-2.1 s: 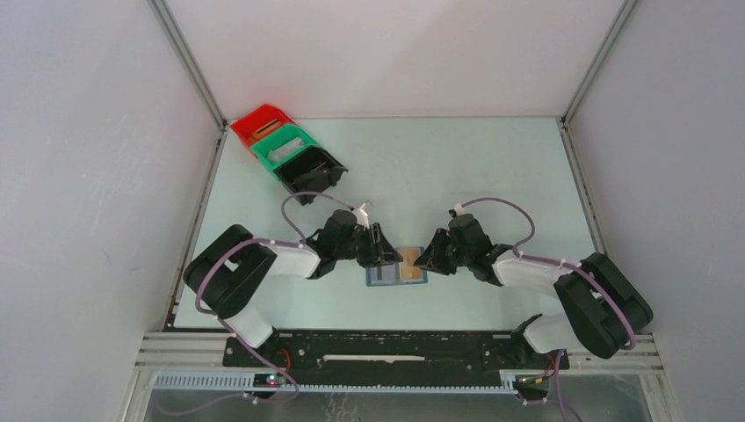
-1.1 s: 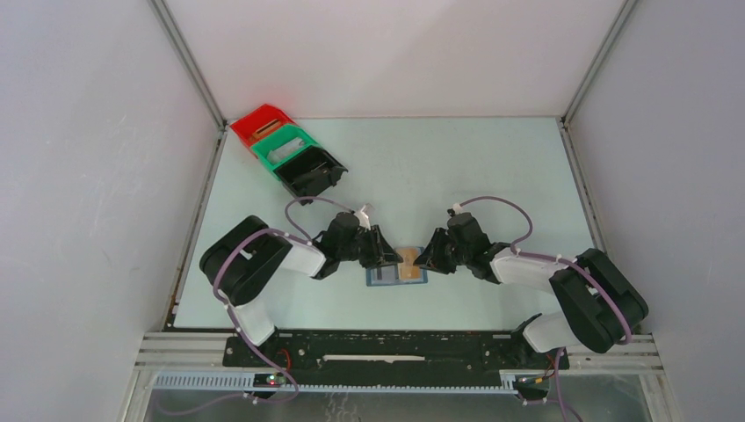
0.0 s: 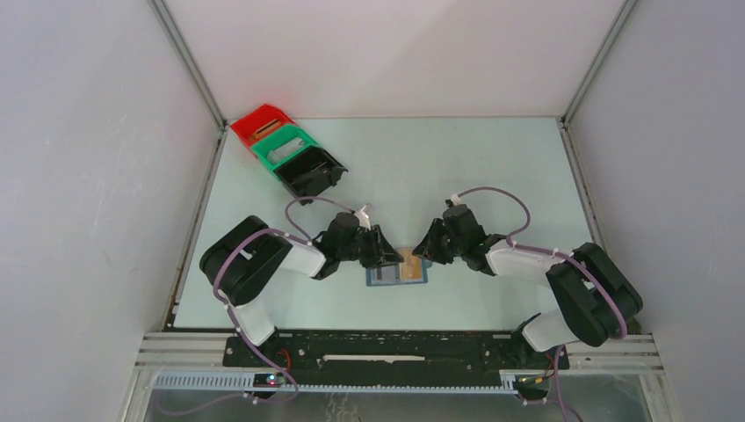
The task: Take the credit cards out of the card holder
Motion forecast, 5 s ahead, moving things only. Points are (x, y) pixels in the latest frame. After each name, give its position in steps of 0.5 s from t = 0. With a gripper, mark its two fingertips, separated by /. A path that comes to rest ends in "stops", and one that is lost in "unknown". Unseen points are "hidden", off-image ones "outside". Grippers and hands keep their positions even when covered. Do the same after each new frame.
orange credit card: (410, 265) (410, 265) (408, 265) (407, 265) (400, 265) (394, 265) (390, 266) (382, 266) stops
robot's left gripper: (398, 261)/(403, 259) (398, 261)/(403, 258) (398, 261)/(402, 259) (398, 261)/(398, 261) (391, 260)/(391, 260) (383, 260)/(383, 260) (379, 262)/(379, 262) (372, 264)/(372, 264) stops
robot's right gripper: (414, 252)/(419, 254) (415, 255)/(419, 256) (413, 256)/(417, 257) (412, 256)/(416, 257) (408, 256)/(411, 257) (408, 255)/(411, 257) (404, 256)/(409, 258) (399, 264)/(403, 265) (392, 266)/(397, 267) (386, 269)/(390, 271) (385, 270)/(389, 271)

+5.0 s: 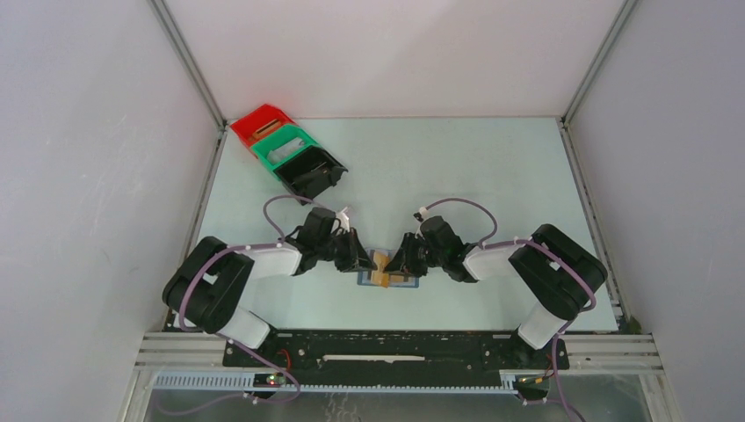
orange credit card: (381, 268) (368, 238) (287, 140) hidden hidden hidden hidden hidden hidden hidden (268, 127)
robot's left gripper: (376, 267)/(376, 267) (365, 237)/(365, 237) (280, 136)/(280, 136) (254, 99)/(254, 99) (251, 97)/(251, 97) (244, 110)/(244, 110) (246, 117)/(246, 117) (249, 116)/(249, 116) (253, 119)/(246, 108) (251, 121)/(244, 105) (248, 100)/(245, 81)
robot's right gripper: (385, 270)/(389, 271) (387, 257)/(396, 260) (411, 247)/(422, 250) (416, 251)/(427, 255) (419, 254)/(429, 258) (418, 255)/(428, 259) (416, 257)/(426, 261) (414, 256)/(424, 261) stops

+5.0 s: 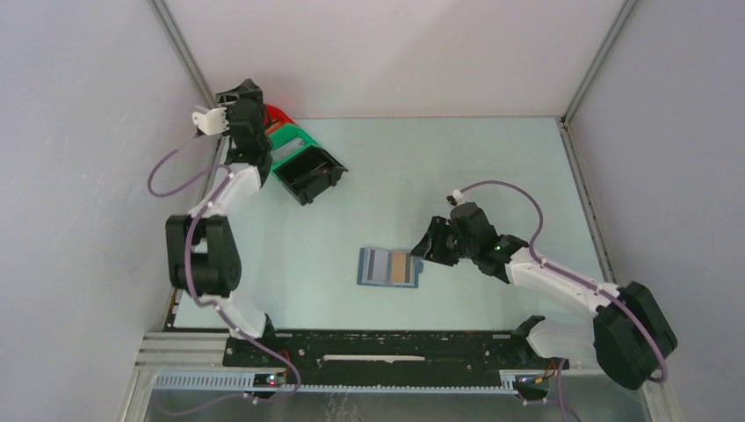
robot's left gripper: (249, 100)/(247, 81) (237, 118)/(247, 99) (299, 169)/(326, 155) (321, 192)/(354, 189) (297, 204)/(332, 201) (289, 212)/(324, 209) (291, 217)/(325, 214) (289, 217)/(324, 214) (290, 224)/(323, 219) (275, 218)/(307, 209) (273, 220)/(305, 210)
robot's right gripper: (412, 253)/(422, 256) (429, 262)/(440, 264) (443, 250)/(454, 255) (445, 233)/(460, 244) (450, 229)/(470, 237) (447, 240)/(468, 243) (452, 242)/(473, 245) (452, 239)/(475, 243) (458, 237)/(482, 242) (460, 236)/(485, 242) (463, 235)/(489, 242)

